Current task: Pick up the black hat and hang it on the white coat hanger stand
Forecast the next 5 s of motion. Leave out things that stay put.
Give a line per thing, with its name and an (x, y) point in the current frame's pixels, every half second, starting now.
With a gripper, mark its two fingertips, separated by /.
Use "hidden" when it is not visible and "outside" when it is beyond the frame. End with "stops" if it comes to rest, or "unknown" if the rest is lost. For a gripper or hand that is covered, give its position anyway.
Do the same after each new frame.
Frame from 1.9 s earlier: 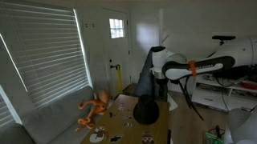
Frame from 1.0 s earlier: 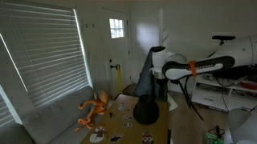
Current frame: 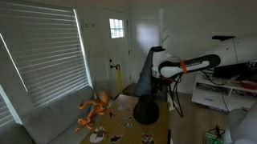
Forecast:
black hat: (146, 110) (146, 110) (146, 110) (148, 109) (149, 109) (152, 106) (158, 102) (164, 98) (166, 85) (168, 70) (169, 65)
gripper: (161, 91)/(155, 96) (157, 93)/(148, 96) (157, 96)/(147, 97) (155, 99)/(148, 100) (153, 100)/(151, 100) (155, 94)/(155, 94) (162, 85)/(161, 86) (162, 86)/(161, 87) (162, 78)/(162, 78) (164, 63)/(164, 64) (165, 57)/(165, 58)

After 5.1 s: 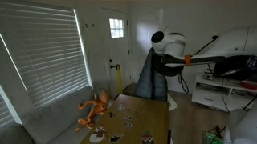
black hat: (169, 64) (166, 57) (164, 43) (163, 39) (162, 37) (161, 29) (163, 21) (165, 19) (168, 19) (168, 20) (171, 23)
gripper: (165, 58)/(165, 58) (165, 52)/(164, 53) (165, 38)/(165, 39) (164, 32)/(164, 33) (164, 32)/(164, 33) (165, 24)/(164, 25) (164, 14)/(164, 15) (167, 14)/(166, 15) (167, 12)/(166, 12) (165, 11)/(164, 12) (165, 12)/(164, 12)

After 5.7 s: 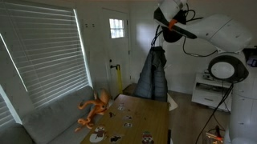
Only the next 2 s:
black hat: (173, 27) (169, 35) (169, 39) (169, 43) (169, 46)
gripper: (172, 18)/(171, 19) (168, 26)/(167, 26) (169, 28)/(169, 28) (171, 30)/(168, 31) (172, 28)/(163, 31)

